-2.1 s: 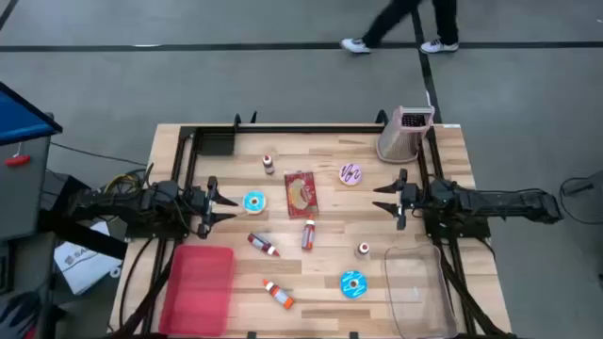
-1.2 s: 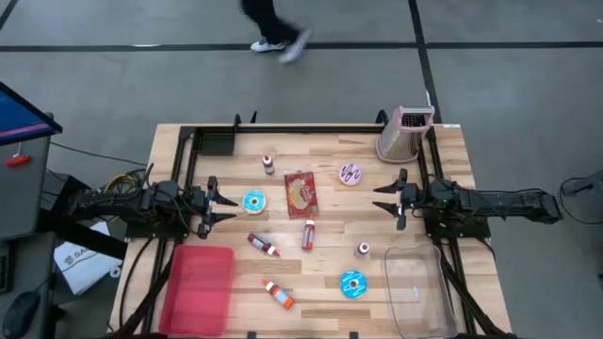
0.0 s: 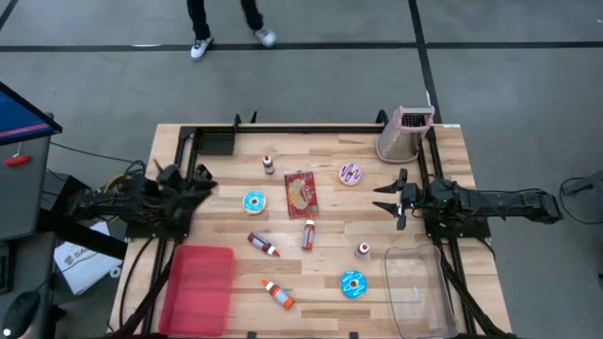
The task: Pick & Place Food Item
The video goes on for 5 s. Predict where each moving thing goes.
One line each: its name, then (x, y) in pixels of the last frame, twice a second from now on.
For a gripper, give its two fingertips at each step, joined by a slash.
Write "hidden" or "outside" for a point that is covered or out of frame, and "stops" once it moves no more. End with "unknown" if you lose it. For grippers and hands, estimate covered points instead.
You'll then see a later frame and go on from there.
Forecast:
robot's left gripper: (216, 183)/(211, 191) (201, 172)/(194, 180) (215, 163)/(210, 172) (236, 141)/(238, 150) (220, 173)/(227, 186) (225, 226)/(227, 240) (250, 223)/(253, 239) (252, 207)/(250, 224) (252, 203)/(250, 218) stops
robot's right gripper: (372, 201)/(373, 190) (386, 186)/(384, 177) (432, 154)/(422, 148) (436, 139)/(428, 134) (437, 137)/(435, 132) (432, 143)/(431, 139) (436, 139)/(434, 134) (438, 137)/(436, 132) (433, 138)/(431, 133) (427, 139)/(426, 134) (424, 139)/(423, 135)

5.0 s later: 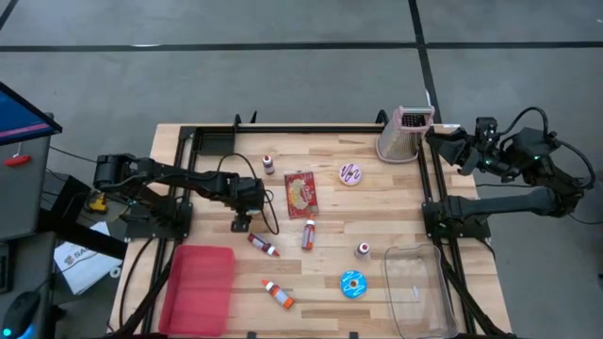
light blue frosted donut: (253, 202) (253, 202) (253, 202) (250, 200) (243, 196) (220, 175) (209, 130) (209, 132) (208, 134) (207, 135) (208, 139)
robot's left gripper: (252, 204)/(251, 218) (256, 204)/(255, 216) (256, 206)/(255, 214) (256, 207)/(257, 213) (246, 197)/(248, 203) (236, 166)/(241, 168) (216, 132)/(222, 133) (212, 131)/(219, 133) (211, 130)/(218, 130) (210, 133)/(216, 132) (209, 136)/(216, 135)

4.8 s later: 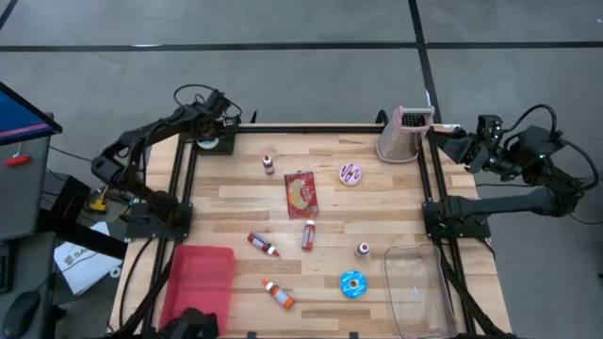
robot's left gripper: (210, 136)/(217, 135) (210, 137)/(216, 135) (210, 137)/(218, 135) (210, 135)/(218, 133) (213, 134)/(222, 132) (211, 136)/(220, 134) (209, 139)/(218, 138) (234, 148)/(243, 149) (253, 198)/(256, 208) (263, 216)/(264, 227) (254, 193)/(256, 204)
robot's right gripper: (428, 137)/(425, 133) (428, 139)/(424, 135) (428, 139)/(424, 135) (428, 139)/(424, 135) (428, 138)/(425, 134) (429, 138)/(425, 133) (429, 138)/(425, 133) (432, 135)/(428, 130) (434, 133)/(430, 128) (411, 161)/(402, 156) (354, 193)/(357, 182)

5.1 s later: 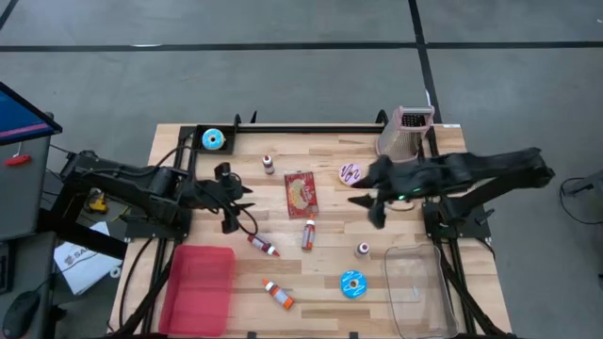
robot's left gripper: (252, 192)/(254, 203) (242, 192)/(244, 203) (238, 197)/(241, 207) (247, 203)/(250, 213) stops
robot's right gripper: (347, 199)/(350, 187) (345, 191)/(348, 177) (356, 180)/(362, 168) (355, 166)/(368, 164) (356, 167)/(369, 169) (350, 176)/(362, 177) stops

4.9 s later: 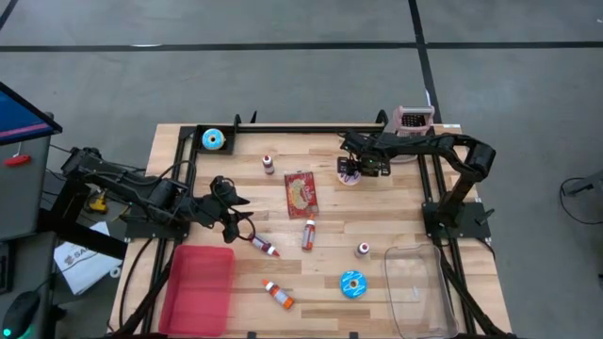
purple striped donut: (350, 175) (348, 175) (346, 175) (333, 181) (316, 189) (307, 192) (303, 191) (303, 188) (303, 186) (301, 190) (278, 185)
robot's left gripper: (250, 202)/(253, 212) (250, 202)/(253, 212) (250, 202)/(253, 212) (253, 207)/(256, 218) (264, 206)/(271, 213) (283, 201)/(290, 204) (290, 194)/(297, 196) (297, 190)/(303, 191) (298, 188)/(302, 188) (298, 191)/(301, 192) (292, 197)/(295, 198)
robot's right gripper: (351, 173)/(361, 174) (351, 173)/(357, 173) (349, 174)/(355, 174) (336, 178)/(342, 178) (318, 193)/(323, 193) (308, 192)/(313, 192) (306, 190)/(311, 190) stops

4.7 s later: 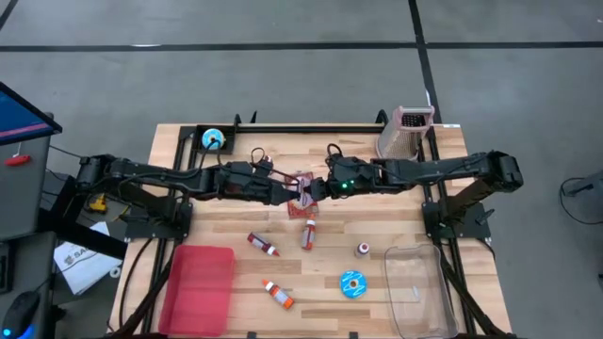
purple striped donut: (301, 192) (264, 181) (227, 170) (220, 161) (220, 152) (220, 143) (222, 137) (223, 133) (222, 132) (223, 132) (224, 137)
robot's left gripper: (297, 194)/(300, 195) (283, 195)/(286, 196) (227, 171)/(232, 171) (209, 151)/(213, 147) (214, 152)/(214, 147) (217, 144)/(216, 140) (220, 141)/(219, 136) (222, 134)/(222, 129) (220, 133)/(220, 128) (221, 134)/(222, 129) (224, 137)/(225, 127)
robot's right gripper: (304, 189)/(310, 188) (306, 200)/(314, 198) (328, 209)/(338, 207) (346, 193)/(357, 191) (351, 189)/(362, 187) stops

